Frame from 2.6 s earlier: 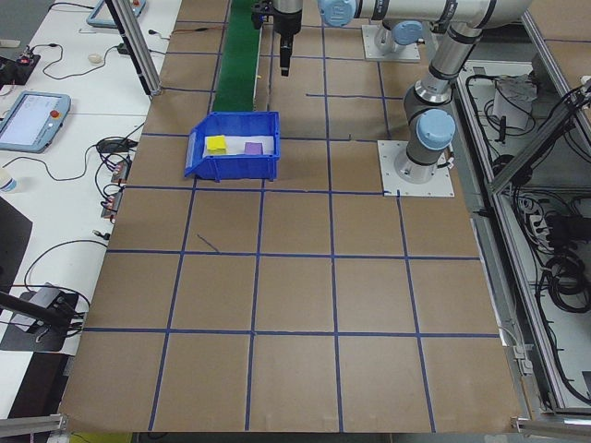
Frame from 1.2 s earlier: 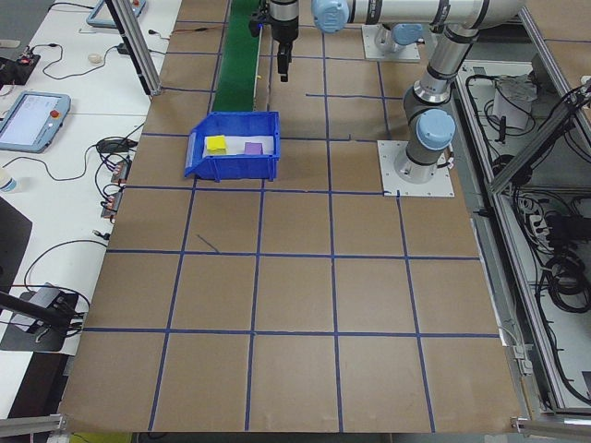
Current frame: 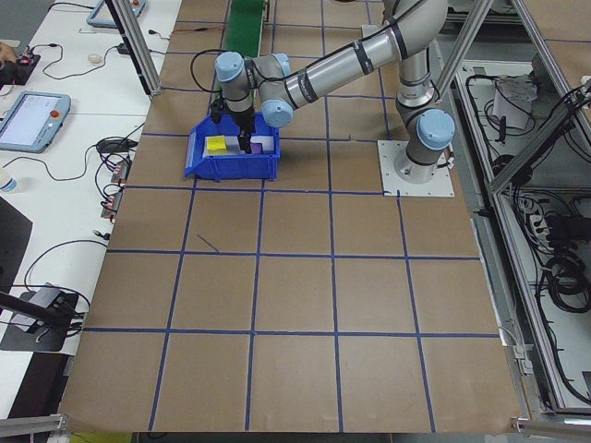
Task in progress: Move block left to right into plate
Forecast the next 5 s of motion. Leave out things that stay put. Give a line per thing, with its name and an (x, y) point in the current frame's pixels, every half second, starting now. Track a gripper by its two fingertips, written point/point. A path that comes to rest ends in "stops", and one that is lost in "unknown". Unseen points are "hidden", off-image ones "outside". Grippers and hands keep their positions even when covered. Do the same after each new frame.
purple block: (253, 150) (254, 150) (252, 145) (245, 131) (240, 120) (236, 110) (232, 100) (232, 94) (232, 89) (232, 86) hidden
robot's left gripper: (249, 152)/(253, 133) (250, 153)/(252, 143) (253, 152)/(254, 148) (245, 135)/(245, 131) (232, 101)/(232, 97) (230, 95)/(231, 84) (231, 101)/(232, 82) (232, 96)/(233, 78) (238, 105)/(239, 86) (238, 112)/(240, 93) (211, 134)/(214, 116)
robot's right gripper: outside outside outside outside outside outside outside outside outside outside (247, 19)/(245, 11)

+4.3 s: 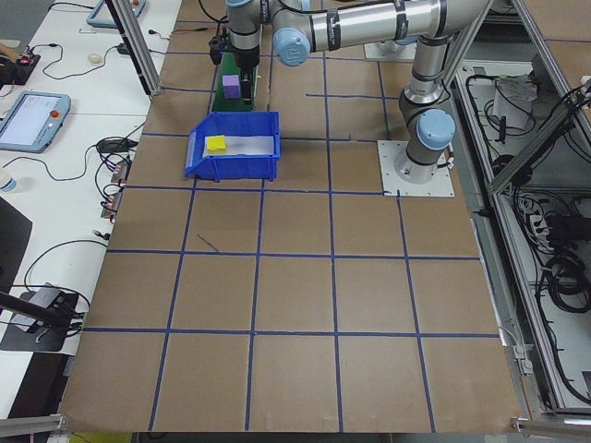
purple block: (232, 86) hidden hidden hidden (235, 64) (235, 59) (236, 54) (237, 50) hidden hidden hidden
yellow block: (216, 146) (216, 146) (216, 146) (216, 146) (216, 146) (216, 145) (222, 121) (228, 99) (232, 94) (235, 91) (234, 96)
robot's left gripper: (248, 104)/(249, 85) (219, 127)/(222, 109) (207, 140)/(210, 121) (205, 144)/(207, 125) (207, 154)/(208, 136) (212, 151)/(212, 148) (210, 136)/(210, 133) (223, 100)/(224, 96) (231, 87)/(232, 84) (230, 94)/(231, 91) (229, 98)/(231, 94)
robot's right gripper: outside (258, 9)/(254, 1) (243, 29)/(242, 22) (244, 39)/(247, 34) (244, 42)/(249, 37) (243, 45)/(248, 39) (238, 40)/(243, 35) (239, 42)/(243, 37) (240, 44)/(244, 38) (244, 48)/(245, 43) (240, 23)/(238, 15)

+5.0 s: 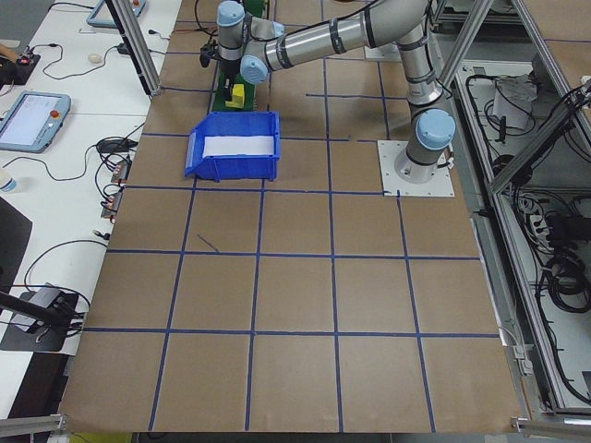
yellow block: (235, 96) (233, 97) (232, 97) (232, 92) (233, 86) (234, 80) (235, 75) (236, 69) (237, 64) (238, 59) (238, 54)
robot's left gripper: (229, 98)/(231, 94) (230, 104)/(234, 89) (227, 98)/(231, 82) (235, 84)/(238, 67) (267, 78)/(268, 60) (277, 76)/(278, 59) stops
robot's right gripper: (239, 27)/(238, 20) outside outside outside outside outside outside (250, 10)/(248, 1) (245, 20)/(245, 11) stops

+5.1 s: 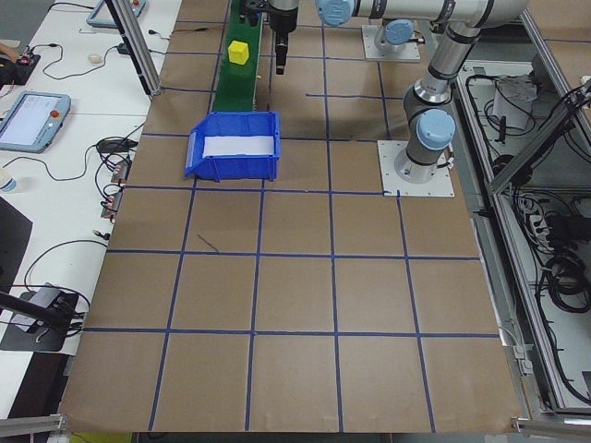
yellow block: (238, 53) (239, 48) (239, 41) (240, 34) (240, 28) hidden hidden hidden hidden hidden hidden
robot's right gripper: (242, 24)/(244, 15) (243, 30)/(246, 22) (244, 33)/(247, 25) (242, 40)/(244, 33) (241, 33)/(241, 30) (254, 1)/outside outside outside outside outside outside

